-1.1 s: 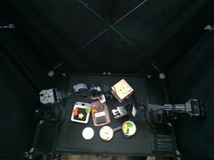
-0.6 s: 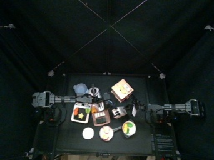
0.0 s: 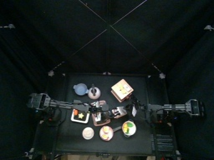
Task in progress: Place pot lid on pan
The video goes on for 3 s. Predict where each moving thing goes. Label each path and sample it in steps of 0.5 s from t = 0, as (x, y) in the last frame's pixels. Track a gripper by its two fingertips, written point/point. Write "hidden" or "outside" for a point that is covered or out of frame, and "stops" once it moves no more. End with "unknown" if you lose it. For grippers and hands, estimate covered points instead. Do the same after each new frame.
robot's left gripper: (105, 111)/(105, 117) (103, 127)/(102, 133) (108, 134)/(107, 141) (109, 133)/(107, 139) (108, 130)/(107, 137) stops

